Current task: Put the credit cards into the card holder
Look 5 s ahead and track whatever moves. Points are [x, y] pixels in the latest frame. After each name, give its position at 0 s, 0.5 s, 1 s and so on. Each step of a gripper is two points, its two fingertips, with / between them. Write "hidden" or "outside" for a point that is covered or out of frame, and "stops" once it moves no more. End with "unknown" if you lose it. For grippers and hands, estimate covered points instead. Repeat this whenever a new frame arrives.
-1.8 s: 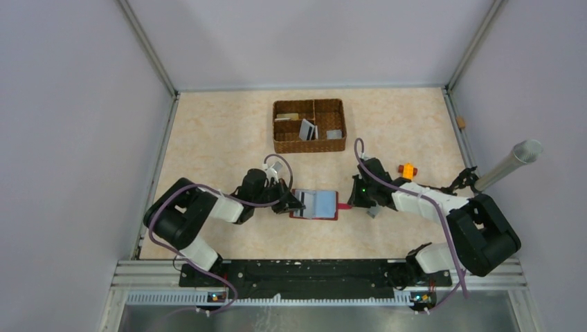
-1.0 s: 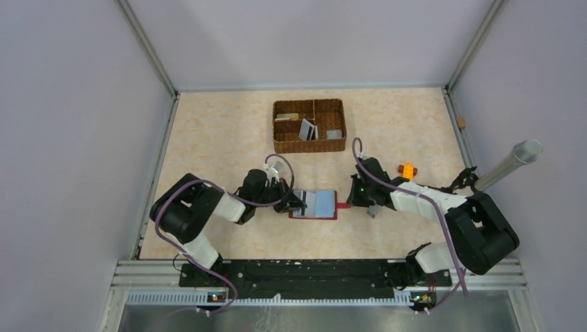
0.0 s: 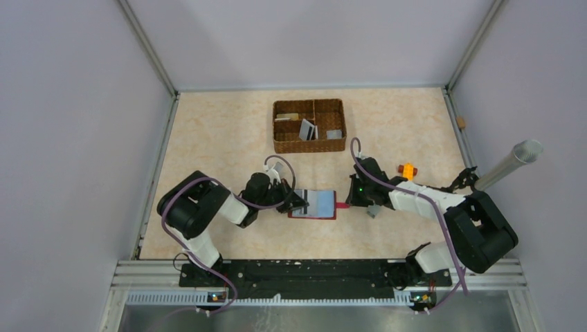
grey card with black stripe: [302, 203] [304, 203] [306, 203] [307, 203] [306, 203] [310, 203] [319, 202] stops
robot's left gripper: [308, 203]/[308, 203] [311, 203]/[311, 203] [313, 205]/[313, 205] [311, 203]/[315, 201] [299, 201]/[309, 199] [312, 204]/[320, 203] [320, 203]/[328, 202] [309, 191]/[327, 191] [285, 201]/[301, 199] [289, 203]/[300, 202] [291, 203]/[300, 201]
robot's right gripper: [347, 202]/[347, 202] [347, 202]/[347, 202] [347, 202]/[347, 202] [347, 202]/[348, 202] [347, 202]/[348, 202] [347, 202]/[348, 202] [347, 202]/[348, 202] [348, 195]/[360, 195] [337, 197]/[343, 197] [334, 206]/[337, 206] [335, 206]/[338, 207]

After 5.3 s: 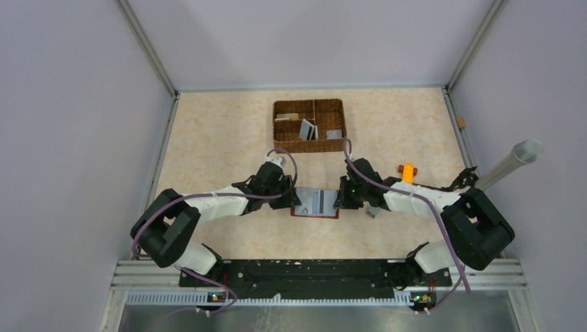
robot's left gripper: [292, 204]/[300, 203] [295, 203]/[302, 202] [297, 203]/[303, 202] [296, 204]/[304, 202] [278, 201]/[297, 196] [251, 177]/[273, 170] [224, 159]/[248, 153] [222, 163]/[246, 157] stops
robot's right gripper: [334, 206]/[335, 206] [331, 206]/[332, 206] [318, 202]/[321, 202] [310, 201]/[318, 200] [302, 193]/[318, 192] [316, 150]/[339, 147] [312, 139]/[329, 136] [308, 135]/[321, 132] [305, 138]/[317, 136] [305, 136]/[317, 134] [308, 132]/[314, 131]

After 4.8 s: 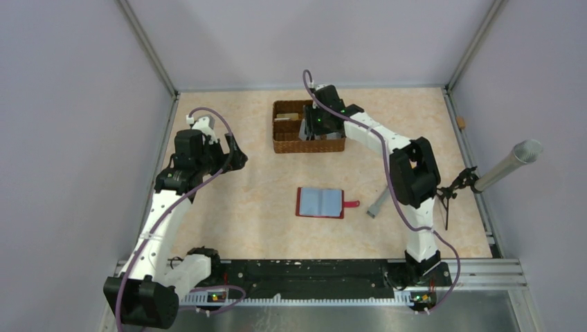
silver credit card: hidden hidden hidden [329, 131] [321, 182] [312, 208] [309, 202] [315, 196] [328, 203] stops
robot's left gripper: [221, 163]/[245, 157] [222, 163]/[246, 158] [222, 164]/[246, 159] [243, 166]/[264, 167] [293, 193]/[304, 204] [313, 217]/[313, 217] [312, 208]/[312, 208] [300, 204]/[312, 209] [291, 209]/[306, 209] [292, 205]/[305, 204] [294, 203]/[302, 203]
robot's right gripper: [306, 133]/[316, 131] [311, 131]/[314, 131] [324, 128]/[324, 128] [340, 115]/[340, 115] [324, 192]/[324, 192] [314, 201]/[315, 197] [309, 200]/[312, 197] [316, 190]/[316, 190] [331, 201]/[332, 201] stops

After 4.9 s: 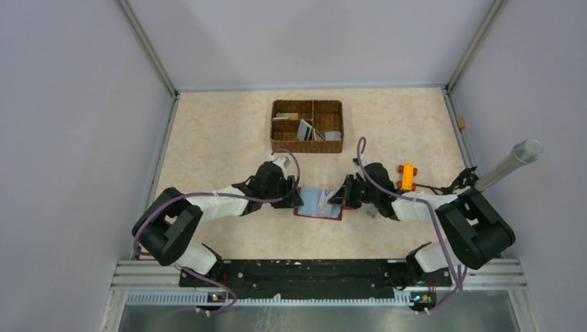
silver credit card: [326, 203] [324, 205] [321, 205] [316, 202] [313, 201] [313, 200] [311, 199] [309, 198] [311, 199] stops
robot's right gripper: [329, 200]/[329, 200] [327, 203]/[327, 203] [324, 203]/[324, 203] [319, 201]/[319, 201] [315, 195]/[322, 197] [316, 197]/[322, 198] [311, 195]/[317, 196] [308, 198]/[314, 197] [309, 195]/[323, 193] [304, 207]/[322, 201] [303, 206]/[322, 199]

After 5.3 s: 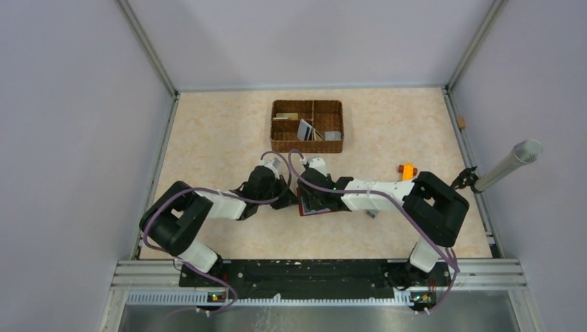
robot's left gripper: [300, 201]/[300, 201] [301, 200]/[301, 200] [300, 199]/[300, 199] [296, 200]/[296, 199] [274, 187]/[293, 181] [242, 159]/[265, 154] [234, 162]/[256, 157] stops
robot's right gripper: [307, 204]/[321, 200] [314, 203]/[332, 198] [321, 195]/[339, 190] [334, 191]/[353, 185] [336, 165]/[356, 165] [310, 130]/[327, 129] [306, 137]/[323, 136] [303, 137]/[317, 137] [304, 129]/[313, 129] [307, 134]/[321, 134] [306, 139]/[319, 138]

